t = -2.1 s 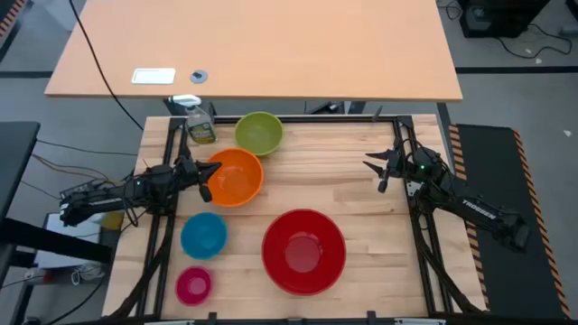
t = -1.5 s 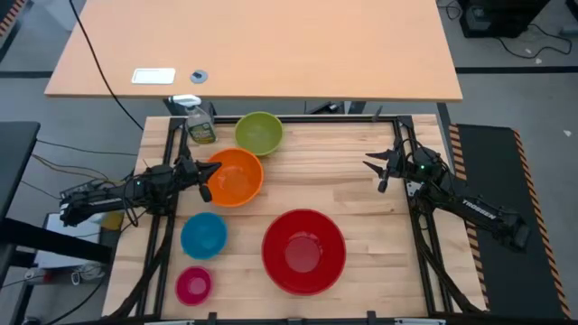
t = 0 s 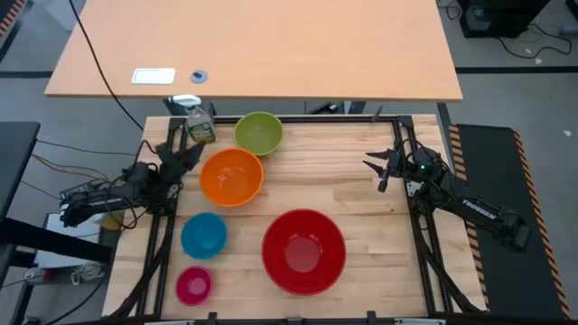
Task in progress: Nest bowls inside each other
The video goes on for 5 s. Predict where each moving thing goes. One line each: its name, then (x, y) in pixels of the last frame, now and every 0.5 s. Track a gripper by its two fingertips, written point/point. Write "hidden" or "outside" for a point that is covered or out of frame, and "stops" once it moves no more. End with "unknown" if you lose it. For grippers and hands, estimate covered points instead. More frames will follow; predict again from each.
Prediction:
orange bowl: (231, 177) (231, 177) (231, 177) (231, 177) (231, 177) (231, 177) (240, 184) (250, 192) (263, 202) (285, 224) (308, 251)
robot's left gripper: (205, 141)/(205, 141) (196, 135)/(195, 135) (212, 138)/(212, 138) (216, 149)/(217, 150) (224, 163)/(226, 165) (224, 160)/(227, 163) (225, 161)/(228, 164) (225, 162)/(228, 164) (226, 155)/(228, 159) (225, 149)/(227, 155) (233, 152)/(236, 157)
robot's right gripper: (364, 160)/(366, 154) (375, 132)/(376, 127) (320, 123)/(320, 120) (278, 135)/(277, 132) (264, 160)/(267, 157) (259, 172)/(267, 165) (261, 177)/(266, 173) (268, 179)/(268, 179) (269, 169)/(269, 169) (294, 202)/(294, 202) (302, 218)/(302, 218)

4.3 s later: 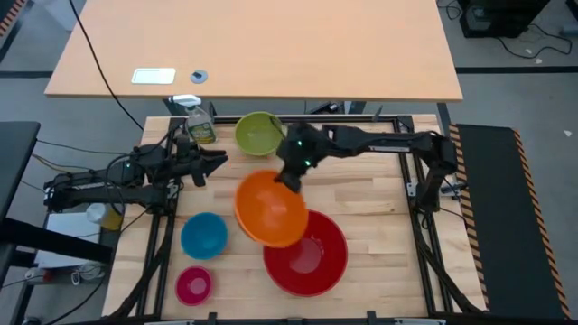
orange bowl: (271, 209) (307, 248) stops
green bowl: (258, 134) (258, 134) (258, 134) (258, 134) (258, 134) (258, 134) (262, 138) (276, 153) (292, 180) (303, 216) (306, 234)
robot's left gripper: (226, 151)/(227, 156) (229, 150)/(232, 155) (236, 154)/(239, 160) (237, 165)/(241, 168) (244, 162)/(250, 161) (242, 157)/(252, 152) (249, 152)/(254, 148) (258, 153)/(259, 153) (281, 175)/(281, 176) (295, 198)/(295, 198) (302, 214)/(303, 215)
robot's right gripper: (276, 183)/(276, 182) (301, 213)/(301, 213) (305, 225)/(305, 220) (309, 209)/(309, 199) (315, 180)/(318, 170) (318, 182)/(321, 173) (320, 185)/(322, 176) (321, 182)/(323, 174) (333, 161)/(338, 155) (341, 149)/(346, 144) (342, 146)/(347, 141)

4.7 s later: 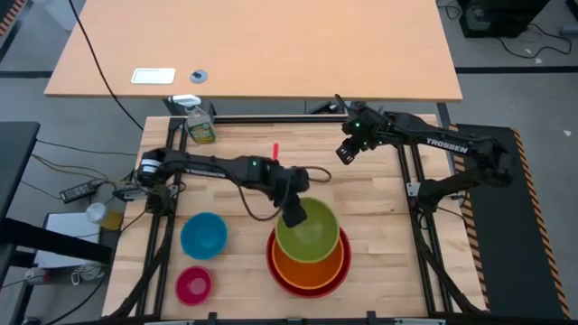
green bowl: (307, 230) (306, 236) (305, 240) (305, 241) (305, 244) stops
blue bowl: (204, 236) (204, 236) (204, 236) (204, 236) (204, 236) (204, 236) (204, 236) (203, 236) (236, 223) (273, 207) (304, 231)
robot's left gripper: (298, 202)/(299, 203) (303, 215)/(303, 219) (303, 206)/(304, 221) (305, 198)/(305, 210) (301, 197)/(300, 208) (248, 204)/(245, 215) (213, 210)/(210, 220) (208, 213)/(207, 217) (231, 206)/(231, 206) (259, 183)/(260, 184) (302, 209)/(302, 209)
robot's right gripper: (342, 147)/(347, 142) (341, 145)/(347, 140) (339, 145)/(344, 140) (338, 145)/(343, 140) (337, 144)/(342, 139) (336, 146)/(341, 140) (333, 145)/(338, 140) (330, 146)/(336, 141) (330, 146)/(336, 141) (330, 147)/(335, 142) (333, 143)/(338, 137)

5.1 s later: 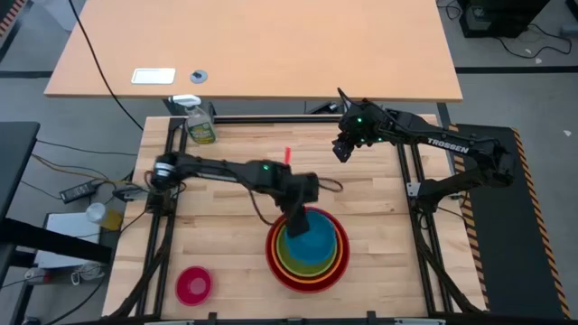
small pink bowl: (193, 285) (193, 285) (193, 285) (193, 285) (193, 285) (193, 285) (195, 285) (198, 283) (219, 275) (270, 251) (306, 232)
robot's left gripper: (303, 215)/(303, 216) (304, 217)/(306, 230) (287, 211)/(287, 225) (298, 208)/(298, 219) (296, 200)/(295, 213) (240, 244)/(237, 257) (203, 262)/(200, 273) (198, 267)/(197, 272) (215, 261)/(215, 261) (271, 224)/(271, 224) (305, 210)/(305, 212)

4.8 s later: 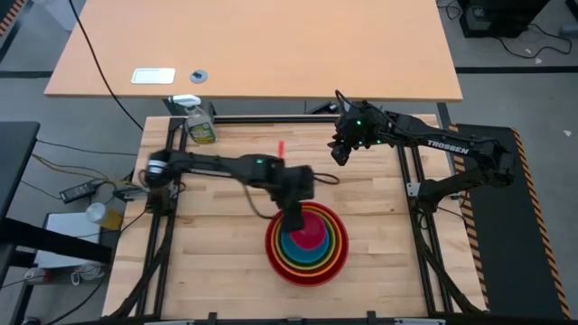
robot's left gripper: (300, 214)/(301, 214) (305, 219)/(305, 224) (298, 209)/(299, 221) (280, 192)/(280, 201) (252, 174)/(253, 182) (228, 173)/(229, 178) (220, 172)/(221, 175) (218, 164)/(220, 165) (215, 158)/(218, 161) stops
robot's right gripper: (328, 145)/(332, 139) (327, 147)/(331, 141) (327, 149)/(331, 143) (339, 140)/(343, 134) (361, 129)/(364, 123) (358, 139)/(359, 136) (360, 152)/(361, 151) (357, 161)/(358, 159) (356, 163)/(359, 158) (361, 154)/(365, 148) (379, 141)/(379, 137)

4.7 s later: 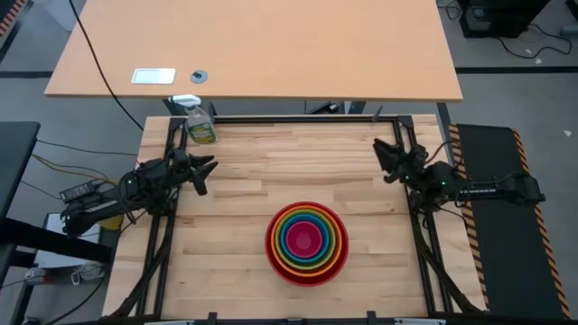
robot's right gripper: (373, 144)/(374, 140) (386, 141)/(386, 136) (379, 147)/(381, 141) stops

